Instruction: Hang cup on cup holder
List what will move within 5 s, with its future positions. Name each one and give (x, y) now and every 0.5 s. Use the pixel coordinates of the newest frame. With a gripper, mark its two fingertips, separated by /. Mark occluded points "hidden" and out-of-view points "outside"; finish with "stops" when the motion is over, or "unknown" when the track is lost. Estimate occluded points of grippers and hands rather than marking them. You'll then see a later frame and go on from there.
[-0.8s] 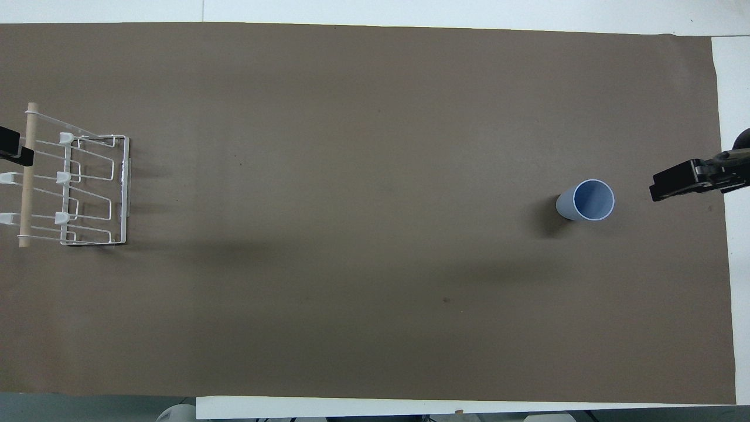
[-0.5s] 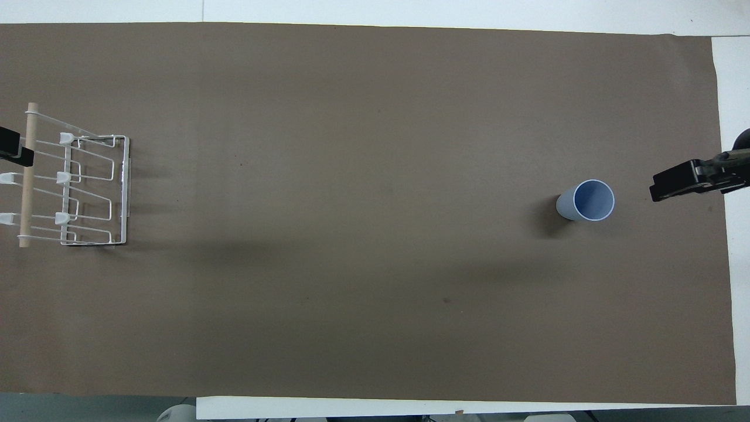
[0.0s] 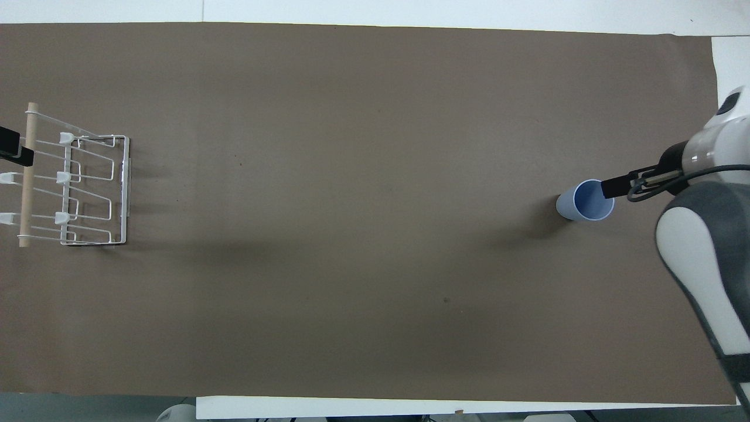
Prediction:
blue cup: (585, 200) (585, 200) (585, 202) (580, 203) (546, 190) (388, 179) (266, 177) (228, 193) (216, 208) stops
robot's left gripper: (23, 158)/outside (23, 158)/outside (23, 158)/outside (23, 158)/outside (23, 158)/outside (24, 160)/outside (15, 157)/outside (64, 112)/(42, 178) (158, 131)/(141, 198) (190, 178)/(173, 242) (205, 184)/(195, 234)
robot's right gripper: (657, 175)/(605, 187) (630, 184)/(588, 196) (611, 196)/(587, 205) (595, 199)/(593, 200) (566, 185)/(564, 186) (406, 177)/(404, 177) (269, 194)/(267, 193) (244, 209)/(242, 208) (231, 225)/(229, 223) stops

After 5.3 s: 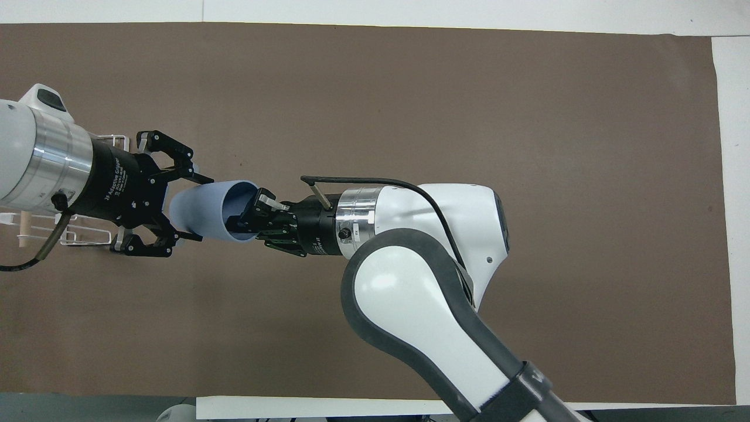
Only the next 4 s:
blue cup: (214, 211) (177, 202) (91, 178) hidden hidden (41, 130) (90, 148) hidden (93, 145)
robot's left gripper: (206, 184)/(196, 233) (162, 175)/(153, 223) (60, 148)/(47, 193) (13, 118)/outside (15, 102)/outside (41, 111)/(27, 146) (48, 104)/(32, 150) (7, 96)/outside outside
robot's right gripper: (231, 227)/(229, 225) (251, 215)/(235, 201) (429, 172)/(387, 153) (597, 173)/(534, 172) (691, 173)/(620, 179) (707, 183)/(637, 186) (722, 185)/(653, 185) (730, 187)/(660, 186) (734, 189)/(663, 188)

